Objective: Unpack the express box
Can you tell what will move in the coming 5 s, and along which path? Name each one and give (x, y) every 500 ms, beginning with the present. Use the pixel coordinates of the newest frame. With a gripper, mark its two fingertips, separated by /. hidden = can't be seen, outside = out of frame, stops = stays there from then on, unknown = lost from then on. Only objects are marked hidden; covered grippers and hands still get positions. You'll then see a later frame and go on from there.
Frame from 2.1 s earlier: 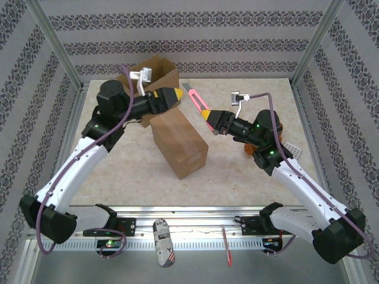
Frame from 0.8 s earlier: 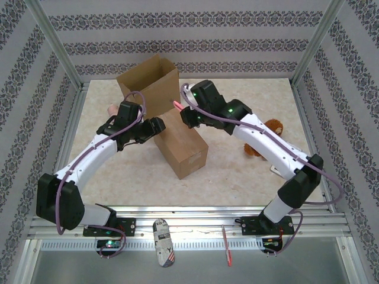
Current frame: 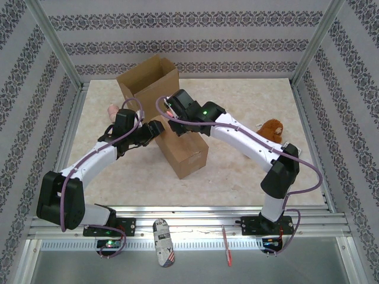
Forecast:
pink utility knife: (174, 120) (174, 121) (173, 120) (172, 120) (172, 120) (172, 121) (172, 124) (174, 127) (176, 132) (180, 137) (186, 143)
robot's right gripper: (176, 123)/(179, 122) (178, 125)/(180, 123) (177, 125)/(180, 123) (175, 126)/(178, 124) (175, 126)/(178, 124) (175, 128)/(178, 126) (175, 129)/(178, 127) (178, 133)/(181, 131) (181, 139)/(184, 137) (185, 143)/(188, 142) (189, 150)/(192, 149)

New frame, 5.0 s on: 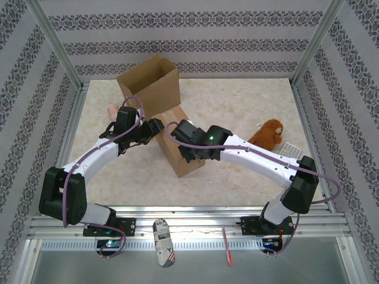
pink utility knife: (186, 143) (190, 149) (194, 153) (196, 160) (200, 168) (207, 175) (225, 170) (229, 160) (219, 153) (213, 144) (214, 133)
robot's left gripper: (156, 134)/(163, 128) (156, 134)/(163, 127) (156, 133)/(164, 127) (156, 133)/(164, 127) (156, 133)/(164, 127) (156, 133)/(164, 126) (152, 129)/(163, 121) (149, 108)/(155, 106) (150, 110)/(157, 108) (149, 114)/(155, 112) (145, 119)/(151, 116)
robot's right gripper: (189, 150)/(191, 149) (192, 156)/(194, 154) (196, 161)/(198, 159) (197, 167)/(200, 165) (200, 175)/(203, 174) (202, 181)/(205, 180) (223, 176)/(226, 176) (232, 162)/(235, 162) (218, 159)/(221, 159) (212, 150)/(215, 150) (213, 140)/(216, 140)

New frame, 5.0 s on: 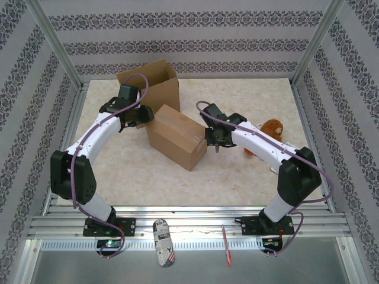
pink utility knife: (214, 133) (215, 129) (215, 125) (225, 123) (212, 118) (201, 111) (195, 110) (194, 109) (197, 110) (205, 111) (212, 112)
robot's left gripper: (145, 119)/(151, 116) (145, 125)/(151, 123) (144, 129)/(157, 125) (140, 117)/(156, 113) (174, 104)/(181, 109) (197, 102)/(201, 110) (198, 95)/(200, 100) (199, 96)/(199, 97) (200, 99)/(200, 100) (196, 96)/(202, 104) (159, 97)/(170, 98)
robot's right gripper: (213, 140)/(216, 140) (209, 131)/(212, 131) (213, 131)/(216, 131) (223, 131)/(226, 131) (210, 124)/(211, 124) (198, 120)/(198, 119) (194, 117)/(194, 116) (192, 117)/(193, 116) (192, 123)/(192, 122) (193, 120)/(194, 119) (209, 120)/(210, 120)

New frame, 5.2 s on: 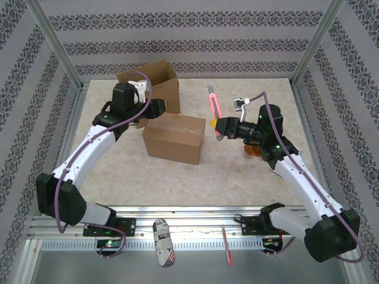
pink utility knife: (216, 113) (217, 116) (217, 119) (217, 122) (219, 131) (220, 143) (216, 146) (214, 146) (213, 147) (211, 149) (210, 152)
robot's left gripper: (155, 104)/(164, 104) (148, 115)/(159, 115) (148, 113)/(159, 113) (150, 116)/(161, 117) (150, 118)/(161, 119) stops
robot's right gripper: (211, 123)/(212, 123) (212, 127)/(213, 127) (213, 129)/(214, 129) (211, 130)/(212, 130) (216, 139)/(217, 140) (215, 150)/(216, 150) (211, 152)/(212, 153) (209, 153)/(210, 154) (208, 153)/(209, 154) (206, 156)/(208, 157) (205, 158)/(206, 159)

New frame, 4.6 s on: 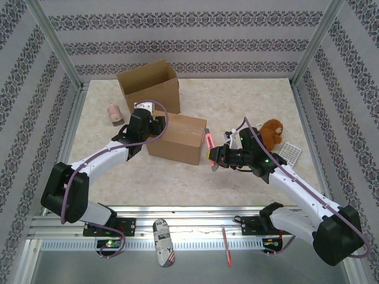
taped cardboard box: (175, 137) (175, 137) (175, 137) (175, 137) (175, 138) (177, 143) (178, 144) (179, 144) (177, 144) (177, 146) (179, 148)
pink utility knife: (211, 150) (210, 153) (209, 156) (210, 160) (216, 161) (222, 157) (220, 155) (215, 150) (212, 137) (213, 126) (217, 122)
robot's left gripper: (150, 120)/(161, 120) (150, 120)/(161, 120) (150, 120)/(161, 120) (150, 120)/(161, 120) (148, 120)/(161, 120) (143, 129)/(160, 129) (149, 110)/(165, 110) (145, 115)/(160, 116) (138, 124)/(153, 125) (138, 142)/(154, 143) (149, 163)/(165, 166)
robot's right gripper: (206, 157)/(208, 158) (204, 158)/(206, 159) (204, 164)/(205, 165) (202, 167)/(204, 168) (210, 169)/(211, 169) (223, 162)/(225, 162) (215, 161)/(218, 162) (210, 157)/(213, 157) (212, 142)/(215, 143) (205, 128)/(207, 128) (187, 120)/(189, 120)

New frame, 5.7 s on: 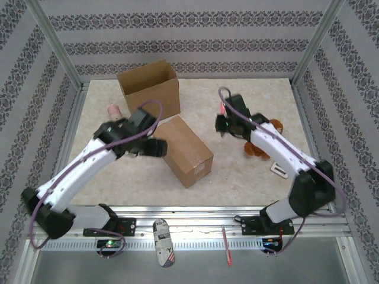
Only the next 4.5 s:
pink utility knife: (223, 116) (221, 129) (219, 143) (217, 151) (218, 140) (219, 135) stops
robot's left gripper: (145, 149)/(163, 151) (151, 116)/(168, 116) (159, 120)/(174, 119) (159, 127)/(173, 126) (155, 131)/(170, 130) (153, 132)/(172, 130) (152, 114)/(161, 114) (152, 118)/(158, 119) (152, 117)/(160, 119) (152, 119)/(163, 121)
robot's right gripper: (219, 123)/(221, 123) (225, 160)/(228, 160) (216, 166)/(218, 166) (216, 156)/(218, 156) (216, 144)/(218, 144) stops

